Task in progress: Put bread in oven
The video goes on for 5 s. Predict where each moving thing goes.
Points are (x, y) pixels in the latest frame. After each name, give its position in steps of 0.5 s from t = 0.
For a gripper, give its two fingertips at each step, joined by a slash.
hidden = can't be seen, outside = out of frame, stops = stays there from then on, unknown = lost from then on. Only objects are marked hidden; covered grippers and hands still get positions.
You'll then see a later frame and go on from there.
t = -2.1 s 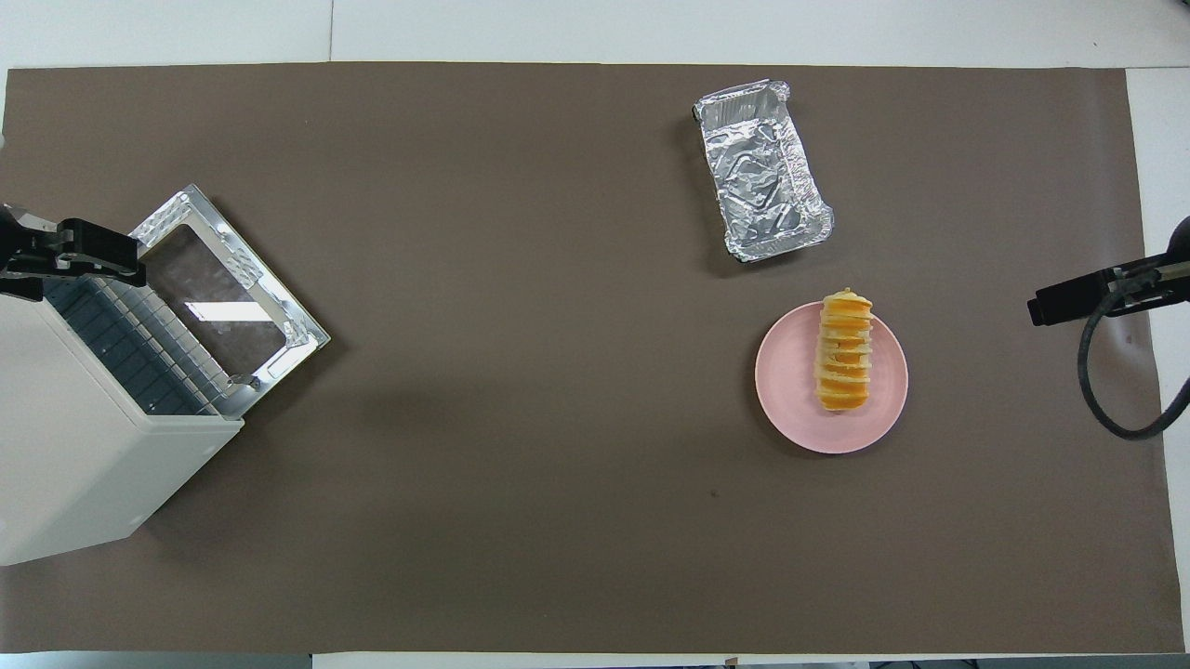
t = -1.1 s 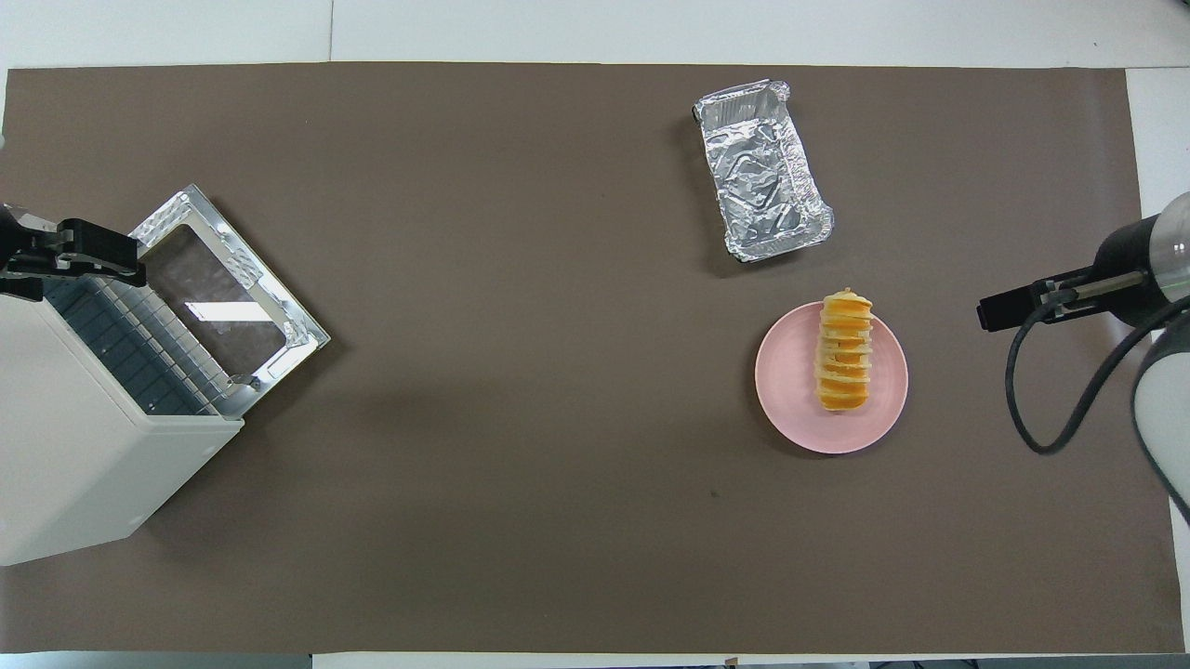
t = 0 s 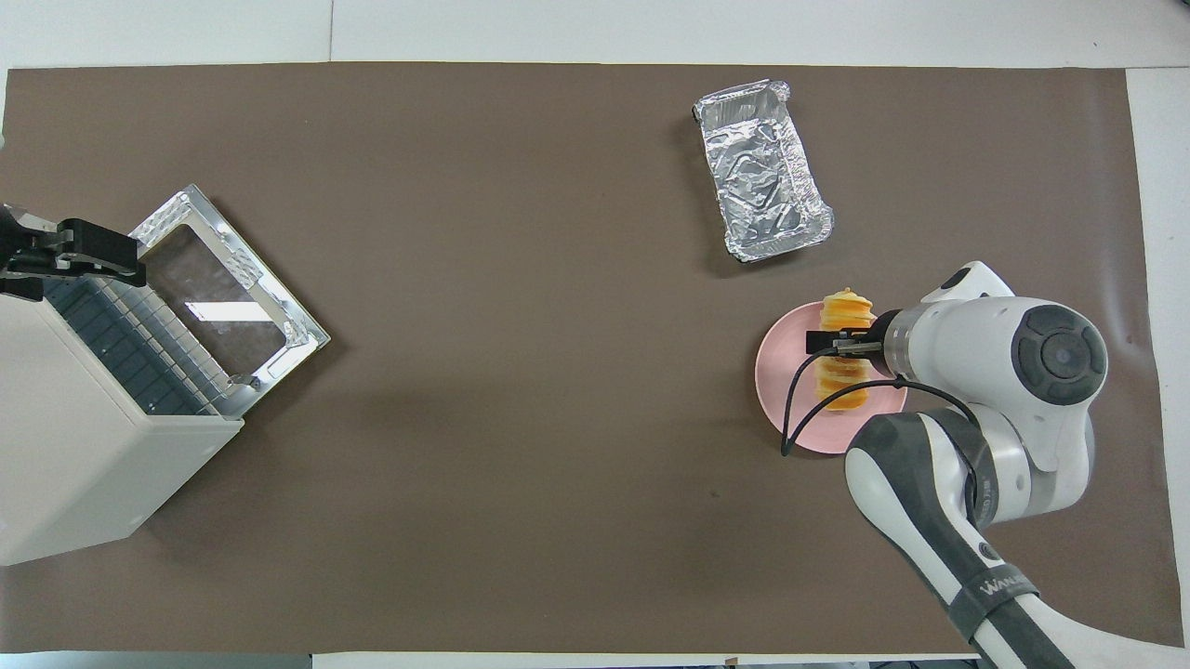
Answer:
ridged yellow bread: (844, 351) (844, 351) (844, 350) (843, 345) (848, 324) (853, 261) (822, 206) (774, 178) (760, 177) stops
robot's right gripper: (891, 338)/(821, 338) (885, 339)/(817, 338) (878, 340)/(813, 339) (855, 332)/(828, 332) (852, 316)/(842, 316) (864, 246)/(854, 247) (821, 175)/(811, 176) (778, 161)/(769, 163) (763, 157)/(755, 158) (773, 150)/(739, 157) (804, 140)/(742, 152)

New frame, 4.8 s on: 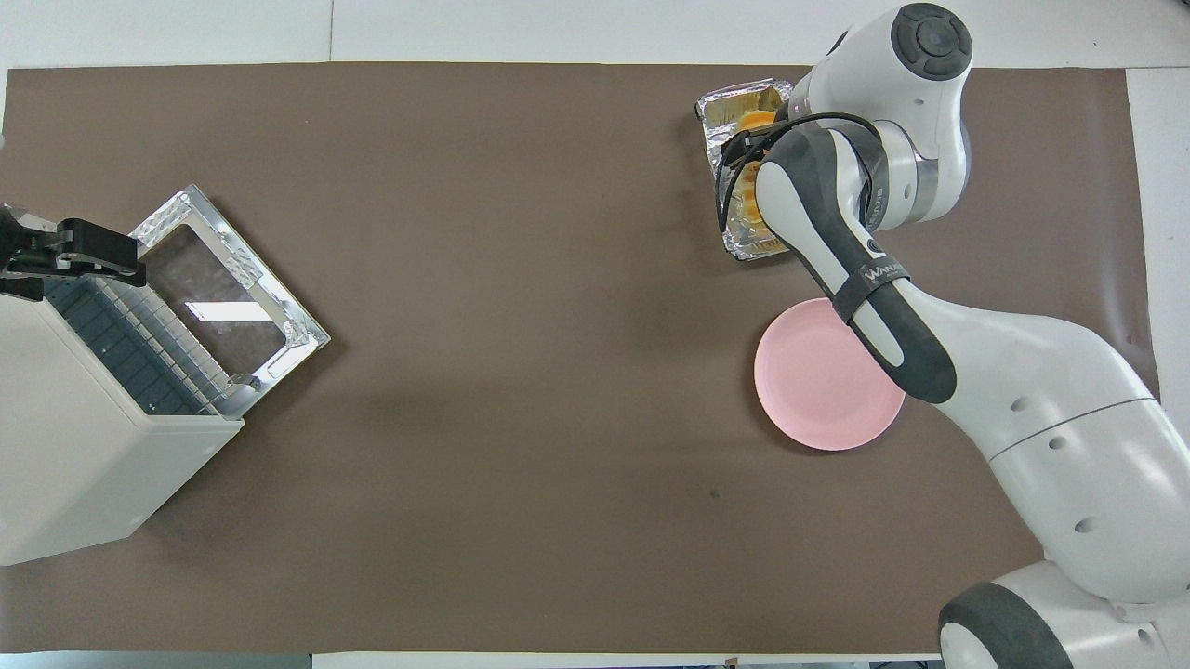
ridged yellow bread: (762, 171) (766, 169) (766, 169) (771, 167) (768, 171) (741, 193) (561, 272) (500, 335) (503, 345) (495, 351) (495, 351)
aluminium foil tray: (762, 171) (762, 171) (762, 171) (766, 169) (761, 171) (724, 195) (543, 273) (478, 339) (485, 348) stops
robot's left gripper: (131, 273)/(35, 288) (131, 273)/(35, 288) (131, 273)/(35, 288) (131, 273)/(35, 288) (131, 273)/(35, 288) (131, 273)/(35, 288) (131, 273)/(35, 288) (131, 273)/(35, 288) (131, 273)/(35, 288) (131, 273)/(35, 288) (157, 273)/(61, 285)
robot's right gripper: (797, 145)/(736, 157) (829, 130)/(765, 144) (832, 137)/(775, 153) (807, 151)/(789, 157) (799, 155)/(798, 155) (763, 169)/(762, 169) (592, 253)/(591, 253) (527, 322)/(526, 322) (536, 332)/(522, 333) (596, 312)/(526, 311) (795, 212)/(716, 216)

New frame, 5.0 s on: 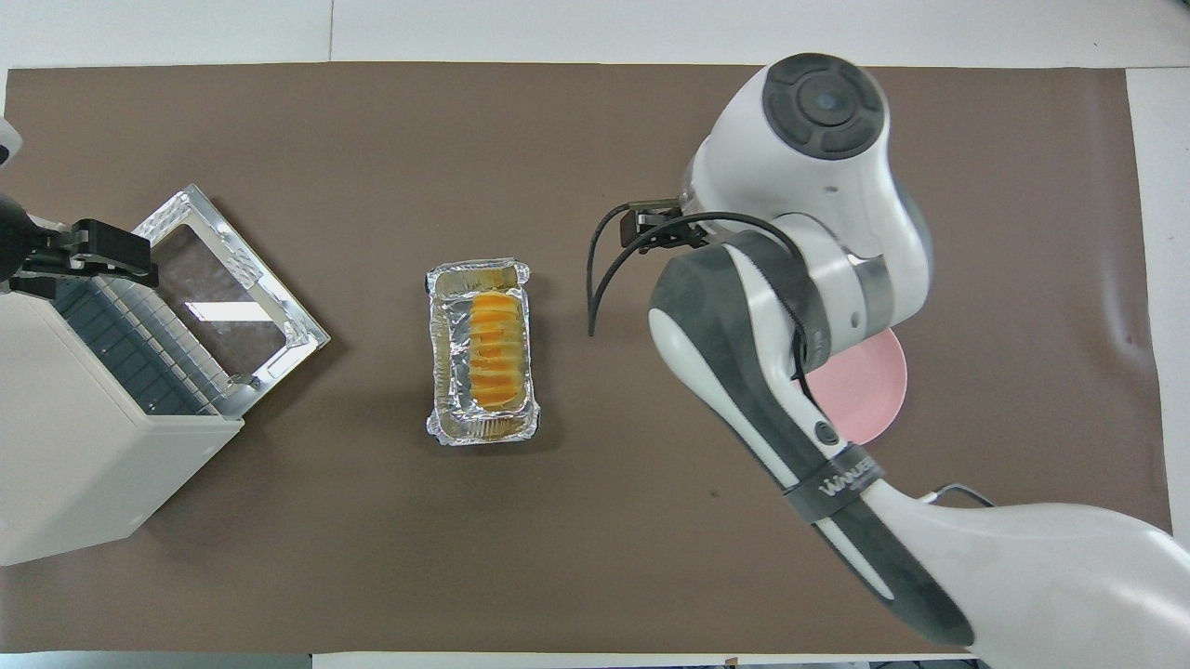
aluminium foil tray: (482, 351) (482, 351) (482, 351) (482, 351) (482, 351) (482, 351) (482, 351) (482, 351) (482, 348) (463, 329) (418, 292)
robot's left gripper: (155, 273)/(58, 285) (228, 272)/(131, 277) (409, 280)/(315, 287) (530, 299)/(448, 305) (569, 331)/(493, 330) (565, 351)/(497, 347) (557, 350)/(499, 346) (549, 358)/(509, 355) (529, 361)/(528, 361) (507, 342)/(506, 342) (449, 285)/(448, 285)
robot's right gripper: (779, 218)/(699, 222) (931, 186)/(850, 203) (1025, 242)/(935, 260) (1100, 310)/(1000, 327) (1110, 299)/(1009, 314) (1118, 298)/(1015, 313) (1112, 316)/(1010, 332) stops

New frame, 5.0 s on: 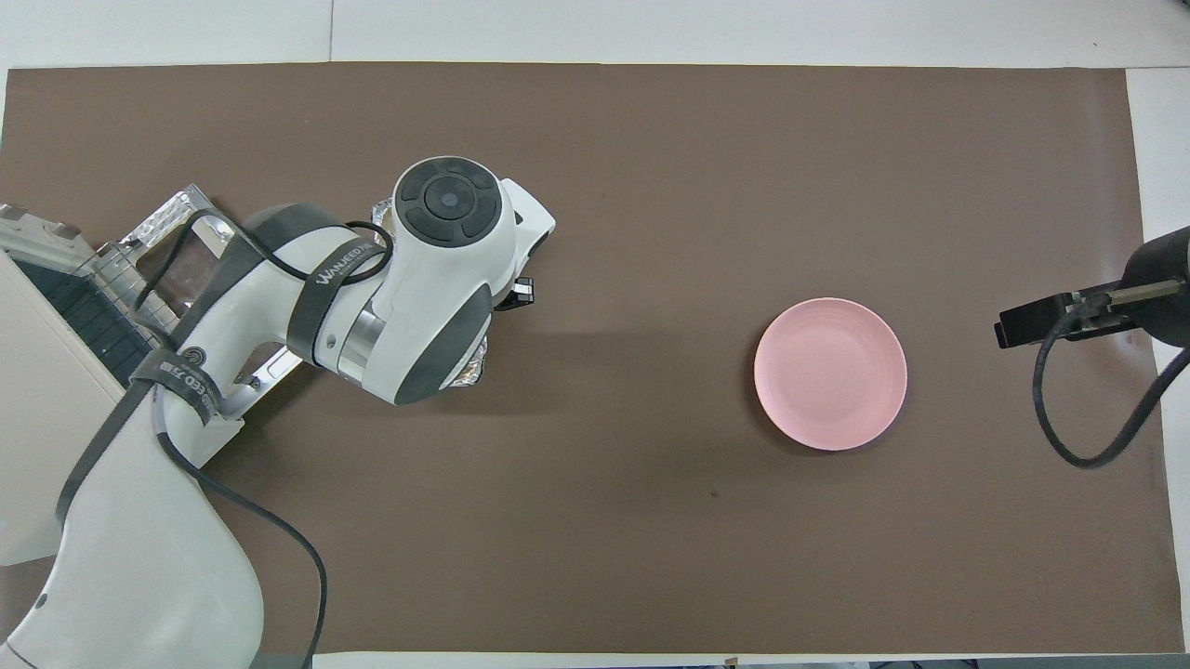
ridged yellow bread: hidden (296, 262) (237, 267) (179, 276) (159, 286) (152, 296) (140, 308) (126, 321) (125, 333) (130, 342) (135, 344)
aluminium foil tray: (428, 294) (315, 276) (222, 274) (167, 285) (149, 295) (144, 305) (132, 315) (117, 324) (115, 334) (119, 342) (123, 344)
robot's left gripper: (459, 290)/(457, 290) (338, 252)/(336, 252) (268, 247)/(267, 248) (217, 254)/(216, 254) (190, 261)/(189, 261) (183, 267)/(182, 268) (174, 280)/(173, 281) (151, 297)/(149, 298) (156, 313)/(155, 314) (159, 321)/(157, 322) (162, 320)/(155, 324)

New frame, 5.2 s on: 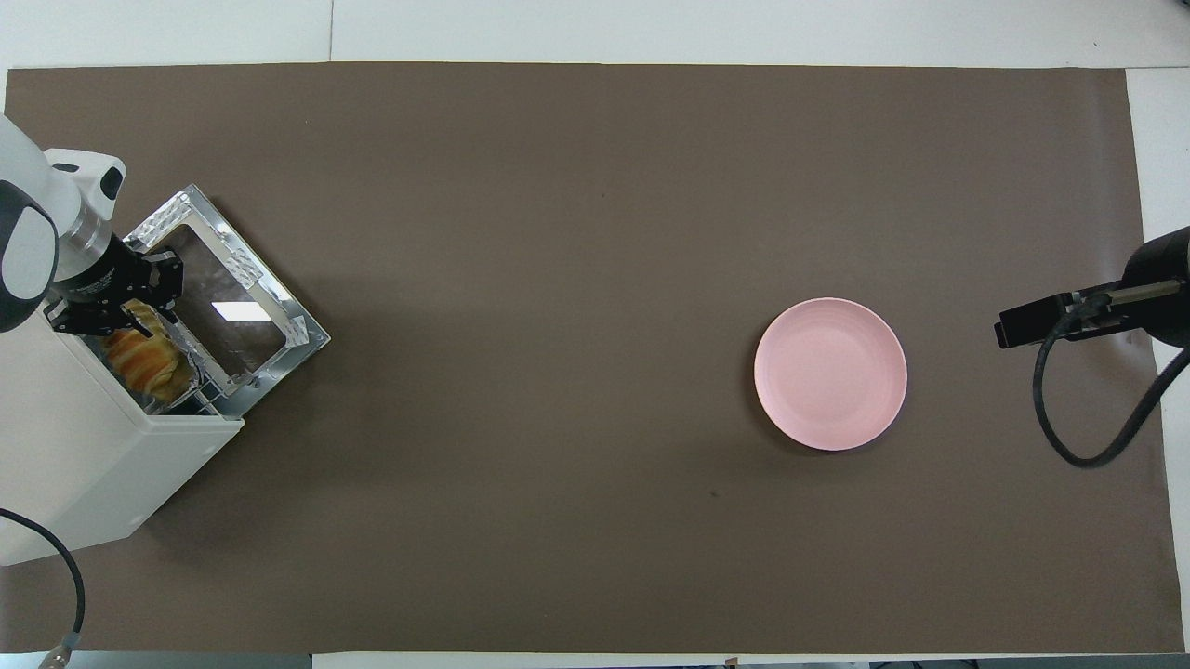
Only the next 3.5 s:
robot's left gripper: (170, 309)/(137, 328) (181, 281)/(107, 323) (161, 250)/(77, 283) (59, 253)/outside (48, 287)/outside (78, 281)/outside (102, 280)/outside (159, 291)/(59, 292)

